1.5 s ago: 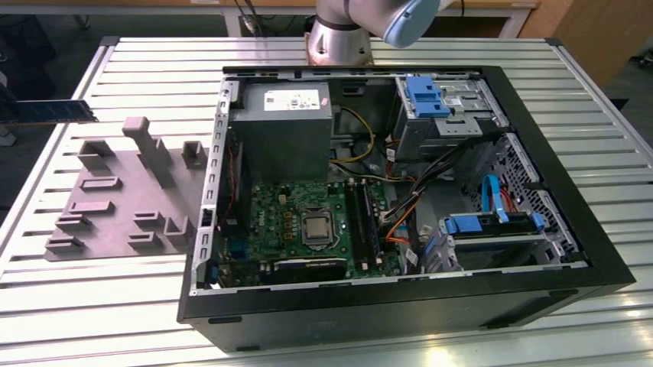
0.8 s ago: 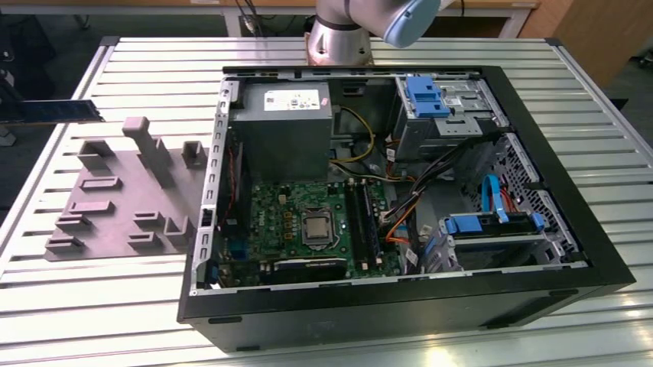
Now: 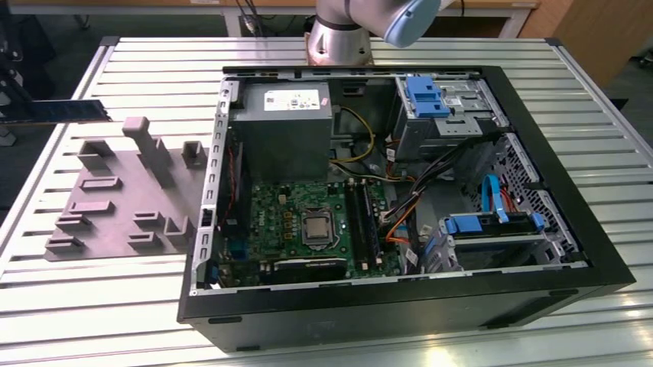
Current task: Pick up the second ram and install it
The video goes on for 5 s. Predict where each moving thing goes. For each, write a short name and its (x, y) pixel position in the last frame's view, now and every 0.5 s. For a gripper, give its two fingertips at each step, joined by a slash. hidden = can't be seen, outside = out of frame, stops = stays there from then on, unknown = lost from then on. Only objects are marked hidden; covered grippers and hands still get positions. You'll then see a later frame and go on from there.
dark blue RAM stick: (32, 112) (35, 112) (39, 112) (43, 112) (47, 112) (50, 112) (53, 112) (58, 112) (62, 111) (66, 111) (70, 111)
gripper: (27, 135)/(25, 138) (31, 134)/(30, 137) (35, 134)/(34, 137) (38, 134)/(37, 137) (41, 134)/(40, 137) (44, 134)/(42, 137) (47, 133)/(46, 136) (52, 133)/(51, 136) (57, 133)/(55, 136) (61, 132)/(59, 136) (64, 132)/(63, 135)

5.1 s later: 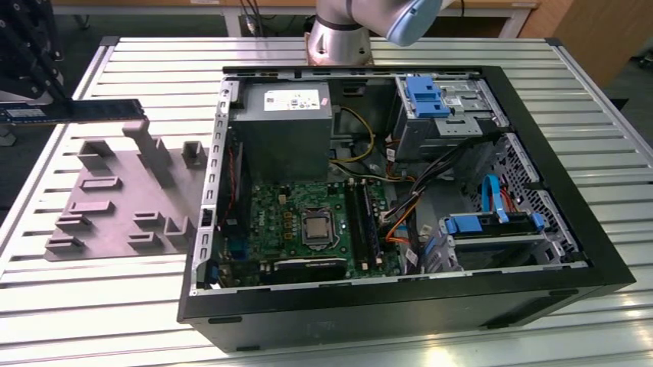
dark blue RAM stick: (70, 111) (74, 111) (78, 111) (83, 111) (87, 111) (91, 111) (94, 111) (97, 111) (99, 111) (102, 110) (107, 110)
gripper: (65, 132)/(64, 135) (69, 132)/(67, 135) (73, 132)/(71, 135) (76, 132)/(75, 135) (80, 131)/(79, 134) (84, 131)/(83, 134) (88, 131)/(87, 134) (90, 131)/(89, 134) (93, 131)/(91, 134) (95, 130)/(94, 133) (99, 130)/(98, 133)

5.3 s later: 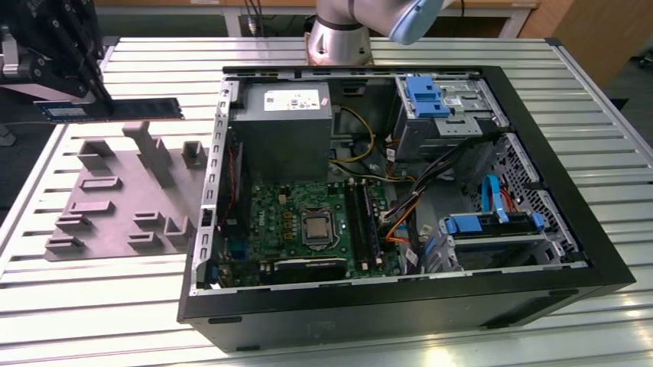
dark blue RAM stick: (110, 110) (117, 110) (124, 110) (129, 110) (135, 110) (141, 110) (147, 109) (153, 109) (158, 109) (163, 109) (168, 109)
gripper: (103, 130)/(101, 133) (109, 130)/(108, 133) (115, 129)/(114, 132) (121, 129)/(120, 132) (127, 129)/(126, 132) (133, 128)/(132, 131) (138, 128)/(137, 131) (143, 128)/(142, 131) (148, 127)/(148, 130) (154, 127)/(153, 130) (159, 127)/(159, 130)

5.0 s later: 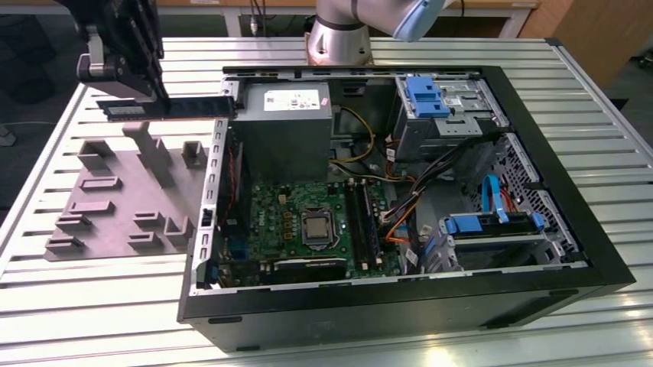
dark blue RAM stick: (168, 109) (174, 109) (180, 109) (185, 109) (190, 109) (195, 108) (200, 108) (205, 108) (210, 108) (215, 108) (221, 107)
gripper: (159, 127)/(159, 130) (164, 126)/(164, 129) (169, 126)/(169, 129) (175, 126)/(174, 129) (180, 125)/(179, 128) (185, 125)/(185, 128) (190, 125)/(190, 128) (195, 124)/(195, 127) (200, 124)/(200, 127) (205, 124)/(205, 127) (211, 124)/(210, 126)

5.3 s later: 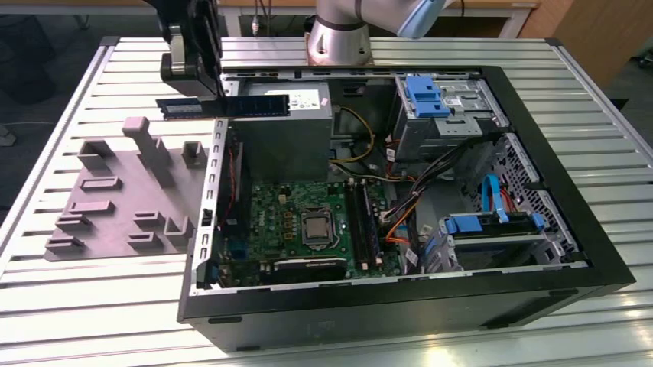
dark blue RAM stick: (225, 107) (230, 107) (237, 107) (242, 107) (247, 107) (249, 107) (250, 107) (252, 107) (263, 107) (273, 106) (284, 106)
gripper: (214, 123)/(214, 126) (220, 123)/(220, 126) (226, 123)/(225, 126) (231, 122)/(230, 125) (235, 122)/(235, 125) (240, 122)/(240, 125) (241, 122)/(240, 125) (241, 122)/(240, 125) (242, 122)/(242, 125) (254, 121)/(254, 124) (269, 120)/(269, 123)

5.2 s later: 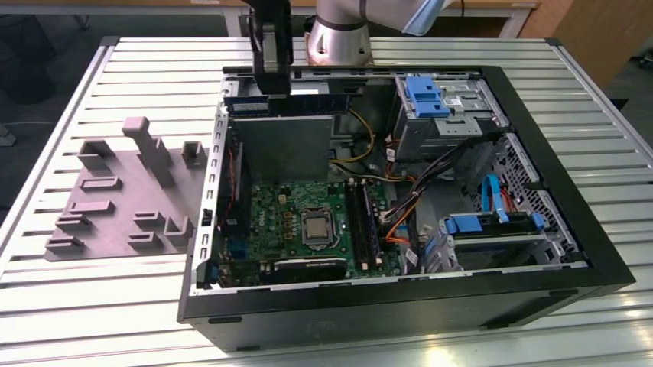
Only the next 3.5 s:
dark blue RAM stick: (288, 106) (299, 106) (310, 105) (321, 105) (328, 105) stops
gripper: (275, 120)/(275, 123) (287, 119)/(287, 122) (301, 118)/(301, 121) (316, 117)/(316, 120) stops

